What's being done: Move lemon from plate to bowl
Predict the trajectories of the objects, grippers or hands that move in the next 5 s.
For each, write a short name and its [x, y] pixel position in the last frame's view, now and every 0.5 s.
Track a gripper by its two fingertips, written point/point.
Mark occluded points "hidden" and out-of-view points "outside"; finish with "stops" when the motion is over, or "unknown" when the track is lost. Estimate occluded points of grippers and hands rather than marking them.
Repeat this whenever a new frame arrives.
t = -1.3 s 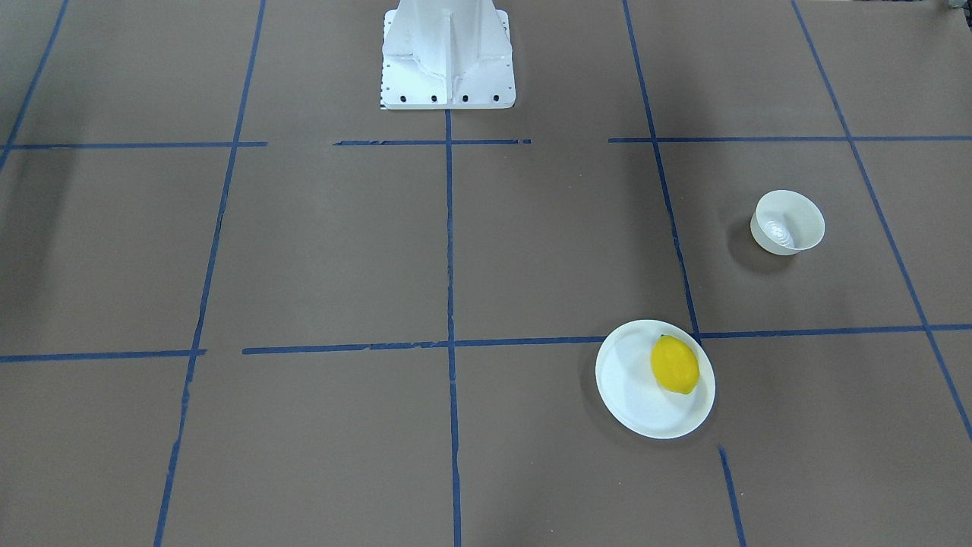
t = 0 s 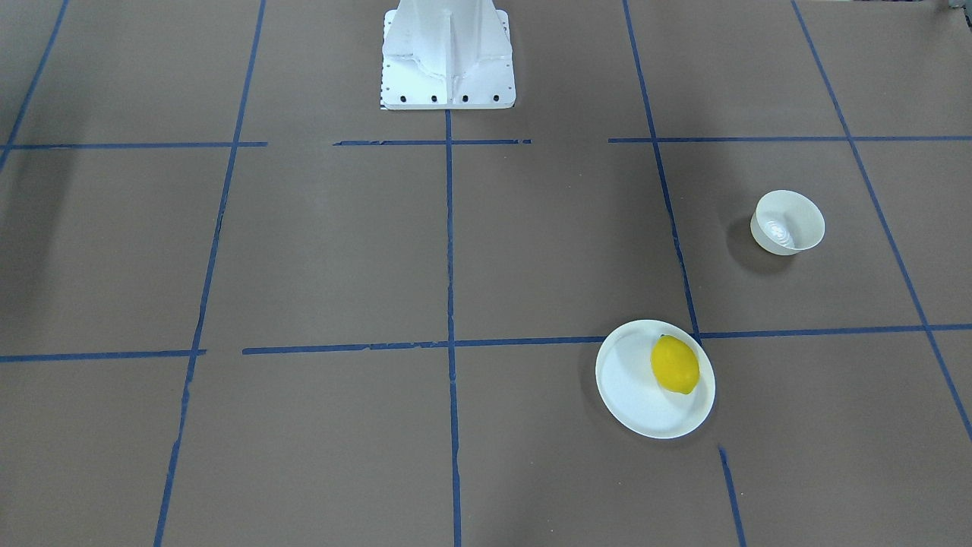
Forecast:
yellow lemon: [674, 365] [674, 365] [674, 365] [674, 365] [674, 365] [677, 366] [685, 363] [747, 303] [809, 242] [851, 199] [833, 205]
black robot gripper: outside outside [781, 336]/[826, 335] [724, 349]/[773, 349] [668, 362]/[719, 363] [657, 365]/[705, 367] [665, 360]/[708, 363] [726, 299]/[771, 299] [787, 238]/[834, 236] [828, 194]/[876, 190] [811, 200]/[858, 197]

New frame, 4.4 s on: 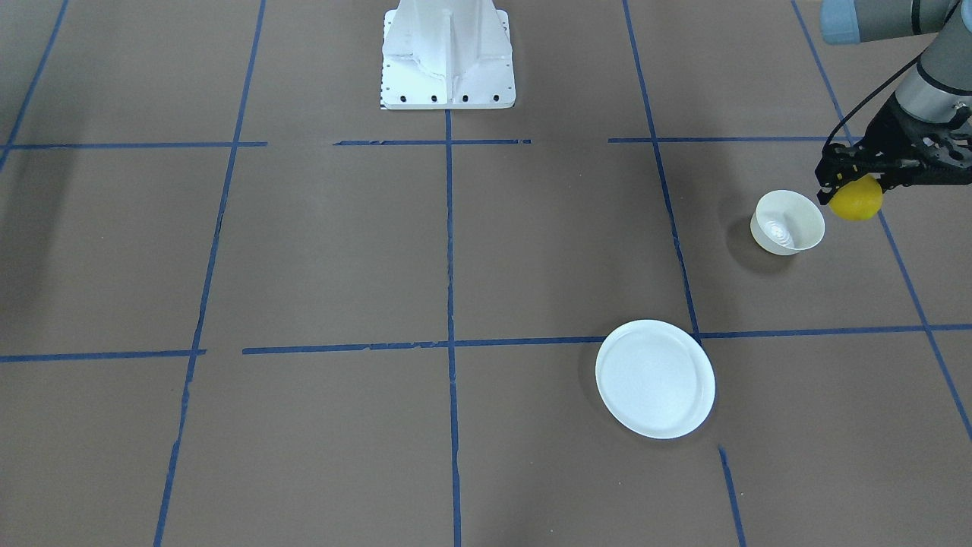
yellow lemon: [855, 198] [838, 203] [821, 209] [805, 215] [795, 222] stops
black robot gripper: [832, 193]/[881, 188] [816, 199]/[863, 195] [799, 205]/[844, 201] [784, 209]/[829, 207] [777, 206]/[827, 210] [805, 204]/[861, 211] [846, 204]/[907, 211] outside outside outside outside

